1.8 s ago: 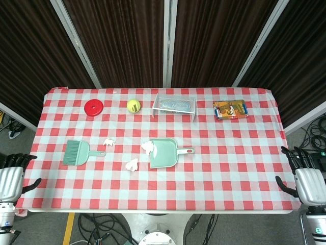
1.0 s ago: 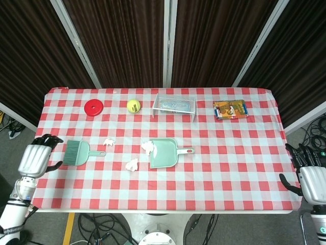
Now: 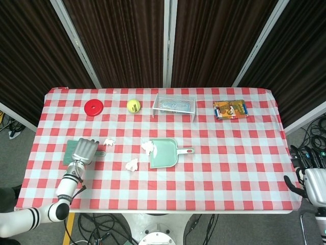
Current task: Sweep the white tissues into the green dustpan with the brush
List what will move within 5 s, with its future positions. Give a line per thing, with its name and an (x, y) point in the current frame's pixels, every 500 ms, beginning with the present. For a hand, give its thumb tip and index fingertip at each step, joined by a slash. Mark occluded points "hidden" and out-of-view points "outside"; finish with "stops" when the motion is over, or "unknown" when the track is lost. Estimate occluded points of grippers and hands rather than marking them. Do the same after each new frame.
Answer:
green hand brush: (81, 153) (81, 153) (82, 153) (84, 152) (84, 150) (82, 153) (82, 154) (82, 154) (80, 151) (84, 148) (101, 148)
left robot hand: (96, 154)/(98, 143) (97, 154)/(99, 144) (98, 154)/(100, 145) (100, 154)/(101, 145) (95, 152)/(96, 143) (91, 155)/(94, 146) (92, 157)/(94, 148) (92, 157)/(94, 148) (90, 153)/(92, 144) (94, 148)/(96, 139) (110, 149)/(113, 139)
right robot hand: (285, 176)/(291, 146) (287, 177)/(293, 147) (286, 177)/(292, 147) (285, 178)/(291, 148) (255, 171)/(252, 147) (211, 161)/(205, 145) (191, 158)/(185, 144) (185, 156)/(180, 143) (182, 155)/(177, 142) (184, 152)/(180, 140) (181, 152)/(177, 141)

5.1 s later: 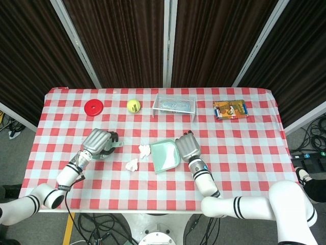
green hand brush: (104, 149) (125, 153) (134, 155) (131, 161) (138, 163) (152, 160) (153, 158) (148, 157) (129, 153) (103, 151) (107, 151)
green dustpan: (169, 155) (165, 156) (163, 156) (161, 156) (160, 157) (159, 157) (159, 156) (158, 153) stops
small crumpled white tissue: hidden hidden (137, 162) (139, 156) hidden hidden hidden (158, 144) stops
crumpled white tissue: (145, 151) (146, 152) (148, 155) (149, 156) (150, 156) hidden hidden (160, 153) stops
crumpled white tissue: (132, 165) (133, 165) (137, 168) (141, 168) hidden hidden hidden (151, 157) stops
left robot hand: (114, 149)/(117, 140) (133, 153)/(136, 144) (141, 154)/(144, 144) (137, 160)/(139, 150) (144, 162)/(146, 152) (159, 160)/(161, 151) (162, 156)/(163, 147) (155, 156)/(156, 147) (136, 155)/(137, 145) (112, 153)/(116, 142) (98, 155)/(102, 138)
right robot hand: (180, 152)/(176, 141) (175, 153)/(171, 142) (173, 153)/(169, 142) (172, 153)/(168, 141) (170, 153)/(167, 142) (170, 154)/(166, 142) (173, 154)/(168, 141) (175, 156)/(167, 138) (190, 152)/(181, 129) (219, 149)/(211, 123) (245, 154)/(240, 126)

